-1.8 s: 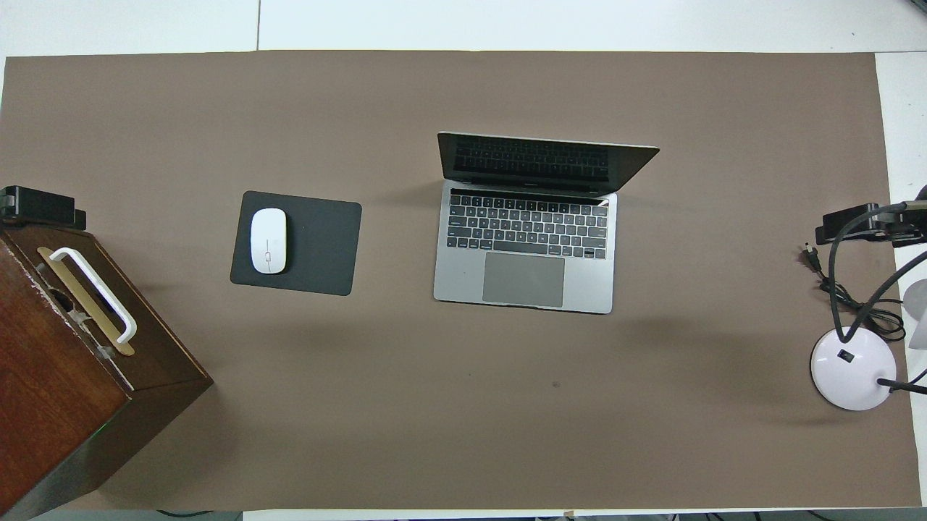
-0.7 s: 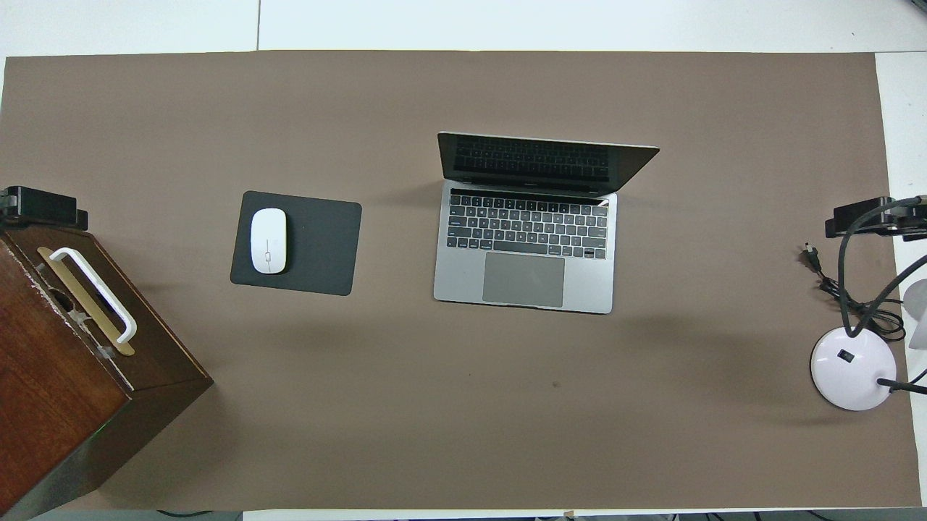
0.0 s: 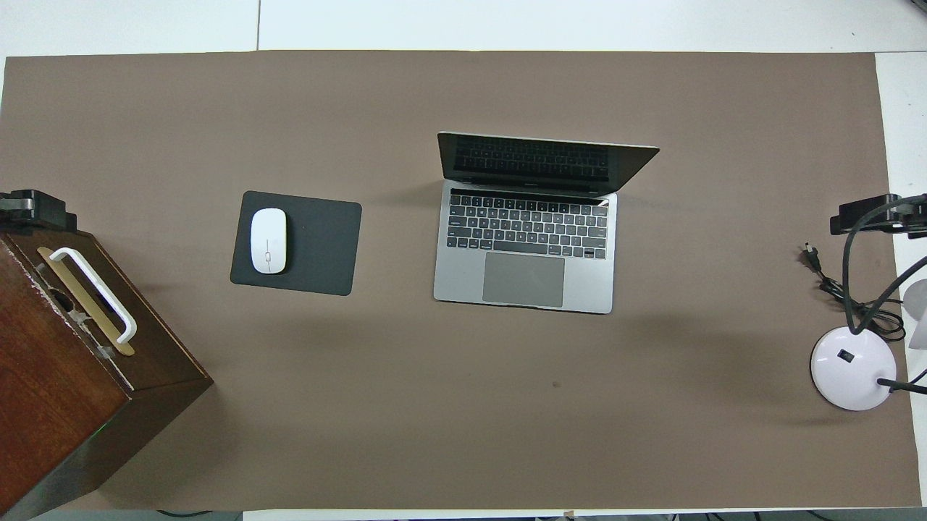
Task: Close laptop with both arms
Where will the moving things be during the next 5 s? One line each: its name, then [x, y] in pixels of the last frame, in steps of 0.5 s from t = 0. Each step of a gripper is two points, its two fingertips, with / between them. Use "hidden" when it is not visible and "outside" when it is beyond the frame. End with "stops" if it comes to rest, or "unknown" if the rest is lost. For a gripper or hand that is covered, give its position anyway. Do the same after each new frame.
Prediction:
robot's left gripper: [67, 222]/[24, 225] [59, 223]/[58, 223] [124, 229]/[124, 229] [235, 250]/[235, 250] [326, 274]/[326, 274] [405, 284]/[404, 284] [420, 276]/[419, 276] [429, 263]/[428, 263] [450, 266]/[449, 266] [457, 270]/[457, 270] [458, 275]/[458, 274]
robot's right gripper: [908, 229]/[835, 226] [902, 187]/[860, 185] [868, 123]/[868, 123] [775, 53]/[774, 53] [640, 64]/[639, 64] [578, 85]/[578, 85] [553, 93]/[552, 93] stops

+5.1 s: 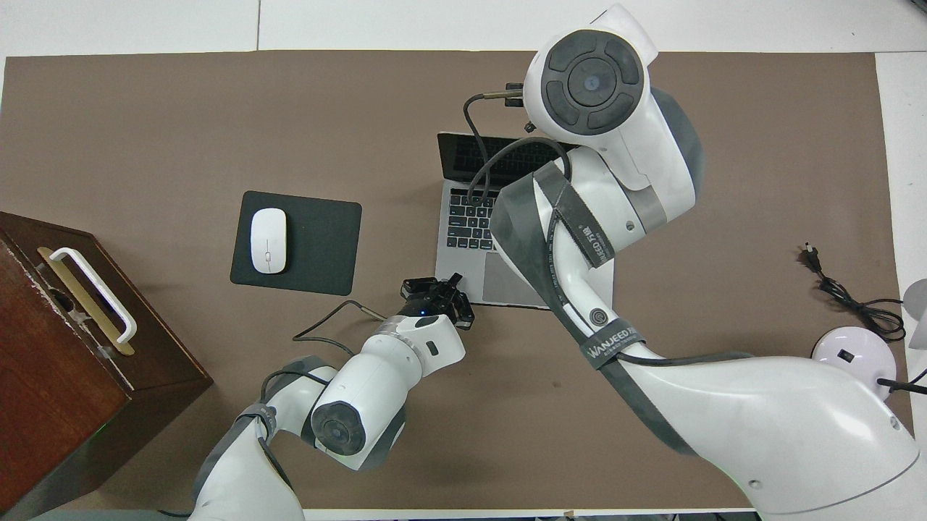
silver laptop: [533, 221] [533, 222] [533, 226] [533, 234] [532, 241] stops
robot's right gripper: [551, 98]/[551, 98] [550, 109]/[549, 109] [554, 134]/[554, 134] [565, 171]/[565, 171] [581, 192]/[580, 192] [582, 202]/[582, 202] [587, 210]/[586, 210] [583, 216]/[583, 216] stops

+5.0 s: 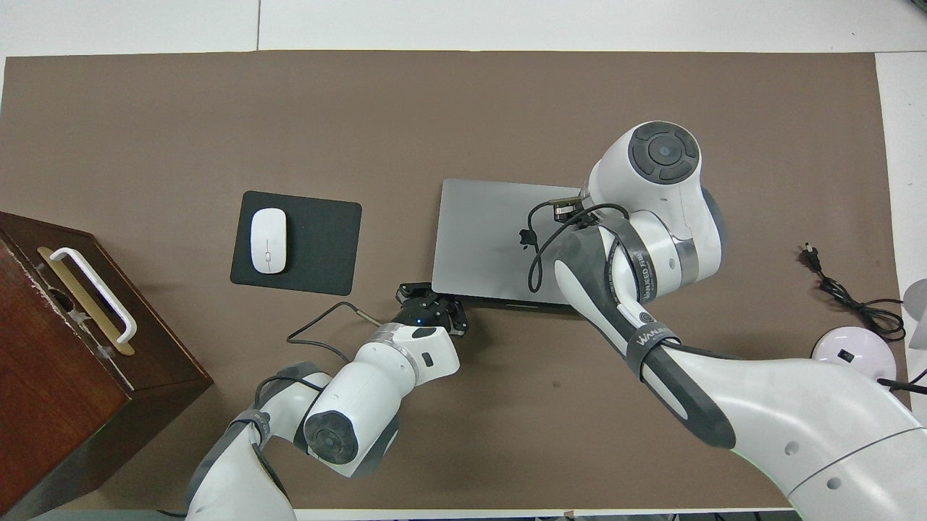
robot's left gripper: [453, 281]/[453, 281] [453, 281]/[453, 281] [453, 281]/[452, 281] [444, 294]/[443, 294] [429, 309]/[429, 309] [403, 318]/[402, 318] [346, 305]/[346, 304] [272, 281]/[262, 280] [187, 264]/[124, 254] [80, 249]/[4, 246] [27, 223]/outside
robot's right gripper: [581, 221]/[580, 221] [589, 219]/[588, 219] [690, 197]/[689, 197] outside/[906, 208] outside outside/[852, 235] [901, 230]/[821, 231] [893, 231]/[815, 232] [887, 235]/[810, 236] [881, 239]/[804, 241] [876, 255]/[801, 259]

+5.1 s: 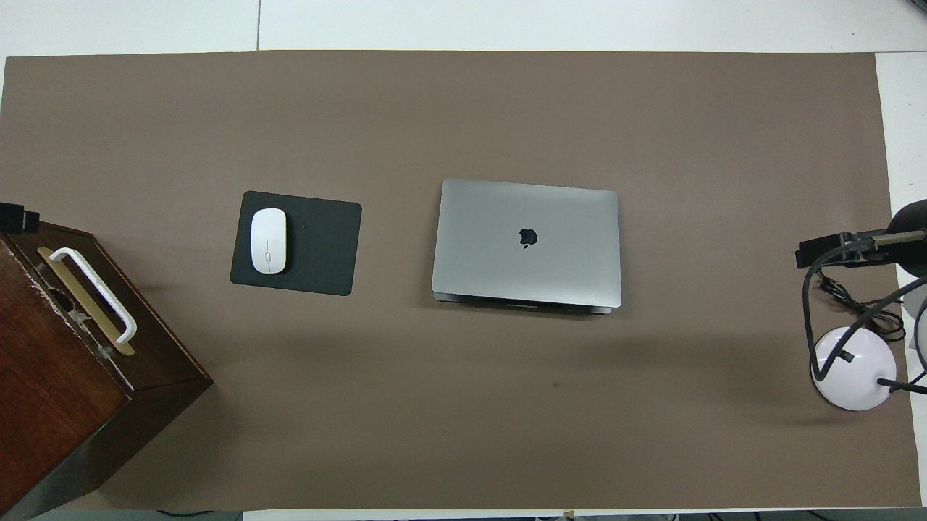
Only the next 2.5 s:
robot's left gripper: [26, 220]/outside [46, 211]/outside [57, 220]/outside stops

